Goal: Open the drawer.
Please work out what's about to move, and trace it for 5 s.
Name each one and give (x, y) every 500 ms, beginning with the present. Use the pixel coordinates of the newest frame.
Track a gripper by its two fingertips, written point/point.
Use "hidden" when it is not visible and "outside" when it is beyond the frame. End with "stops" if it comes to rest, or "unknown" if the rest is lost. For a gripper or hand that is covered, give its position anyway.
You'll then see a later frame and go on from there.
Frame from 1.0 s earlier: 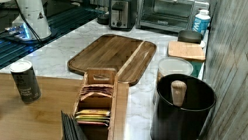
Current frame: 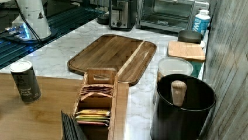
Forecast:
wooden drawer: hidden hidden hidden hidden hidden hidden hidden (53, 101) (59, 91) (64, 80) (70, 69)
black robot gripper: outside (115, 17)/(122, 10) (95, 39)/(103, 29) (74, 63)/(84, 50) (72, 74)/(83, 62) (70, 85)/(82, 74) (71, 85)/(83, 73) (72, 81)/(85, 69) (78, 73)/(89, 63) (83, 65)/(94, 56) (88, 56)/(98, 49)

